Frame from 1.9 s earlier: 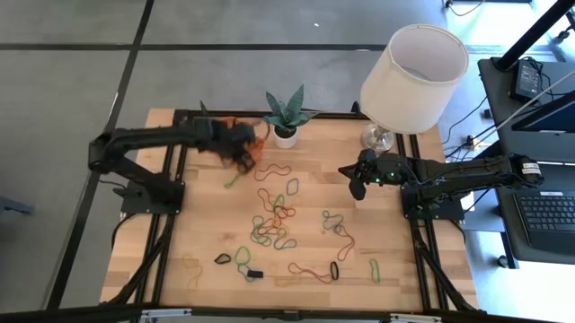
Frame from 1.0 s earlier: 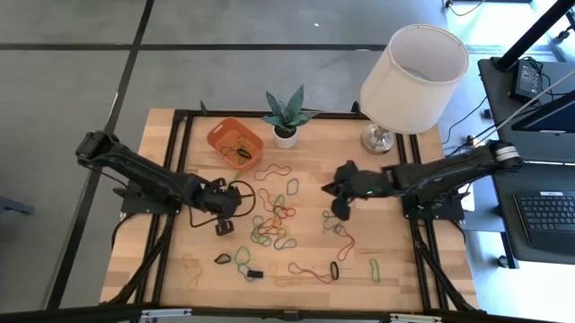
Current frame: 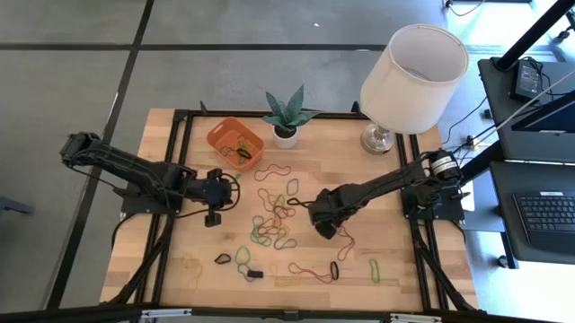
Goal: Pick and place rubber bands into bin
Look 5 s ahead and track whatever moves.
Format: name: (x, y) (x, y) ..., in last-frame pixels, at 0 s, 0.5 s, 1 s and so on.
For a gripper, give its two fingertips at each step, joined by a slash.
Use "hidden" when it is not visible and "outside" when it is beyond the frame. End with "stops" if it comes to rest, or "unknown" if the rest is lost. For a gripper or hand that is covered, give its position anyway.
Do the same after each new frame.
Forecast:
blue-green rubber band: (333, 222) hidden (333, 223) hidden hidden (241, 145) (236, 144) (232, 144) (233, 148) stops
robot's right gripper: (335, 219)/(339, 214) (343, 220)/(347, 215) (333, 218)/(333, 218) (301, 190)/(301, 190) (263, 138)/(263, 138) (243, 129)/(244, 129) (227, 129)/(227, 128) (229, 123)/(229, 122) (231, 127)/(234, 120) (236, 125)/(236, 124) (250, 159)/(250, 159)

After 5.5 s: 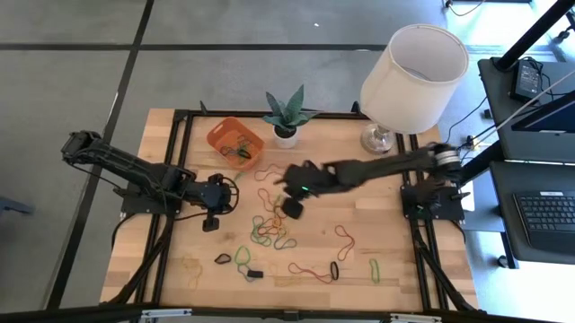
black rubber band: (223, 258) (223, 258) (223, 258) hidden hidden hidden hidden hidden hidden hidden (235, 141)
robot's left gripper: (232, 210)/(232, 210) (234, 214)/(234, 214) (234, 241)/(235, 243) (222, 254)/(223, 258) (226, 250)/(226, 250) (237, 183)/(237, 183) (233, 142)/(233, 142) (234, 139)/(234, 141) (231, 136)/(233, 140) (236, 148)/(236, 148) (246, 197)/(246, 197)
robot's right gripper: (285, 191)/(285, 191) (332, 200)/(332, 200) (352, 197)/(352, 196) (352, 196)/(352, 195) (352, 196)/(352, 195) (351, 190)/(351, 190) (350, 178)/(350, 178) (350, 176)/(350, 176) (350, 176)/(350, 176) (350, 176)/(350, 176) (344, 171)/(344, 171)

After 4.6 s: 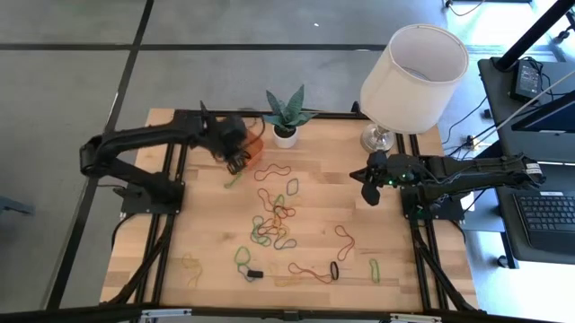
robot's left gripper: (238, 155)/(238, 155) (248, 207)/(248, 207) (235, 226)/(235, 226) (223, 223)/(223, 223) stops
robot's right gripper: (350, 176)/(350, 176) (343, 174)/(343, 174) (322, 192)/(322, 192) (304, 218)/(305, 217) (297, 234)/(297, 233) (292, 244)/(293, 239) (292, 247)/(292, 247) (289, 241)/(289, 241) (291, 245)/(291, 240) (292, 243)/(292, 243) (285, 227)/(285, 227)

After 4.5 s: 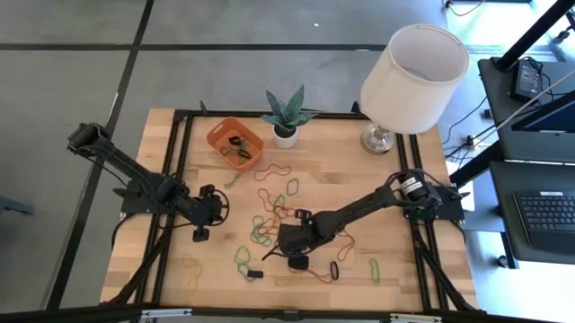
blue-gray rubber band: (285, 240) hidden hidden hidden (238, 147) (233, 150) stops
robot's left gripper: (223, 220)/(223, 220) (223, 220)/(223, 220) (224, 218)/(224, 218) (227, 209)/(227, 209) (229, 203)/(229, 203) (229, 202)/(229, 202) (229, 203)/(229, 203) (226, 213)/(226, 213) (227, 216)/(227, 216) (232, 211)/(232, 211) (222, 232)/(222, 233)
robot's right gripper: (292, 243)/(292, 243) (285, 227)/(285, 227) (270, 195)/(270, 195) (254, 140)/(254, 140) (238, 137)/(238, 137) (234, 137)/(235, 133) (241, 142)/(242, 136) (251, 182)/(251, 181) (284, 227)/(284, 227) (327, 220)/(327, 220) (353, 205)/(353, 205)

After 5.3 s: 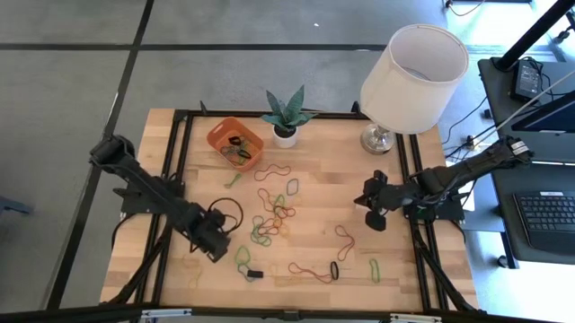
robot's left gripper: (204, 242)/(208, 246) (184, 255)/(189, 260) (188, 260)/(190, 262) (195, 260)/(195, 260) (179, 259)/(183, 263) (185, 263)/(187, 266) (189, 264)/(189, 264) (181, 257)/(184, 260) (182, 262)/(182, 262) (202, 238)/(202, 239) (226, 173)/(226, 173)
robot's right gripper: (355, 203)/(355, 203) (354, 203)/(354, 203) (354, 203)/(354, 203) (354, 203)/(354, 203) (354, 203)/(354, 202) (354, 203)/(354, 202) (354, 203)/(354, 202) (354, 203)/(354, 203) (354, 203)/(354, 203) (352, 202)/(352, 202) (349, 192)/(349, 192)

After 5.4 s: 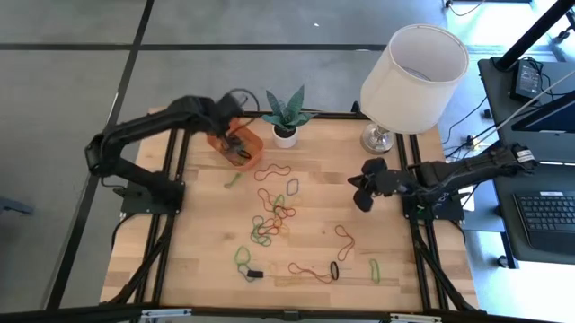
red rubber band: (345, 243) (345, 243) (345, 243) (345, 243) (345, 243) (345, 243) (345, 243) (345, 243) (345, 243) (344, 243) (328, 196)
robot's left gripper: (223, 125)/(223, 125) (220, 117)/(220, 117) (228, 131)/(229, 131) (228, 129)/(232, 134) (239, 135)/(239, 136) (256, 183)/(256, 183) (248, 200)/(248, 200) (233, 192)/(233, 192) (231, 194)/(231, 194) (233, 194)/(233, 194) (255, 182)/(255, 186)
robot's right gripper: (348, 181)/(348, 181) (345, 171)/(345, 171) (345, 167)/(345, 167) (345, 167)/(346, 167) (345, 169)/(345, 169) (345, 170)/(345, 170) (347, 193)/(347, 193) (348, 221)/(349, 220) (343, 230)/(346, 226) (341, 227)/(342, 226) (331, 192)/(331, 192)

